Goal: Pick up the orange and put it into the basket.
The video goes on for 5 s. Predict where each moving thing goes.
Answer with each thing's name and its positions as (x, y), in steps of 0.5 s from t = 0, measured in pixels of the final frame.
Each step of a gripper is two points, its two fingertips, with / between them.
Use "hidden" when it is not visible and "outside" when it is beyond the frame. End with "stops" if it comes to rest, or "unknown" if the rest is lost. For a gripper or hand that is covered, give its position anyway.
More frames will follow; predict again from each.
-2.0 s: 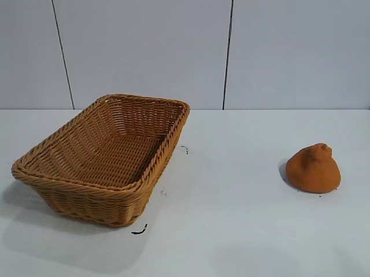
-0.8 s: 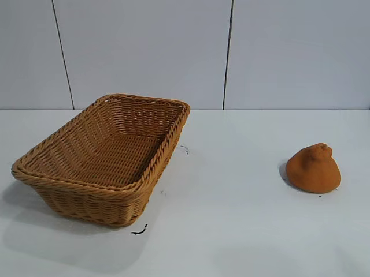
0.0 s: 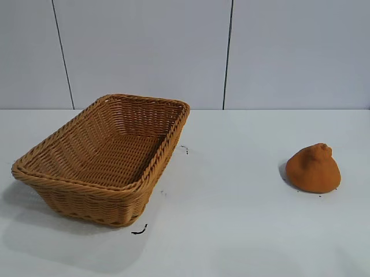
brown wicker basket: (102, 159) (102, 159) (102, 159) (102, 159) (102, 159) (102, 159) (106, 159) (120, 139) (133, 118) (129, 127) (145, 160)
left gripper: outside outside (26, 48)/(0, 86) (63, 91)/(0, 132) (79, 148)/(20, 200) (93, 176)/(44, 230) (82, 190)/(64, 218) (71, 162)/(65, 180) (62, 128)/(56, 142) (49, 130)/(34, 132) (69, 158)/(54, 153)

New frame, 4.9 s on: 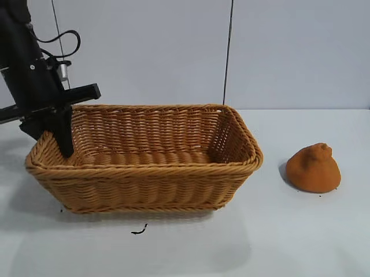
brown wicker basket: (144, 158) (147, 168) stops
left gripper: (68, 156)/(53, 152) (75, 166)/(60, 161) (57, 147)/(46, 142) (31, 122)/(25, 116) (6, 96)/(5, 90) outside outside outside outside outside outside

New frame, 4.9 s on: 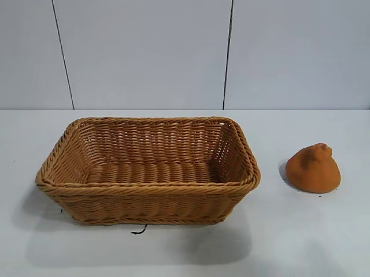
orange with knobby top: (313, 169) (313, 169) (313, 169) (313, 167) (312, 150) (309, 89) (229, 77) (166, 131) (156, 153) (157, 163) (158, 170)
right gripper: outside (347, 71)/(369, 75) (302, 107)/(365, 110) (308, 143)/(344, 140) (312, 155)/(327, 148) (309, 92)/(326, 84) (229, 83)/(246, 73) (166, 137)/(179, 126) (163, 127)/(188, 118) (172, 97)/(213, 90) (196, 77)/(245, 73)

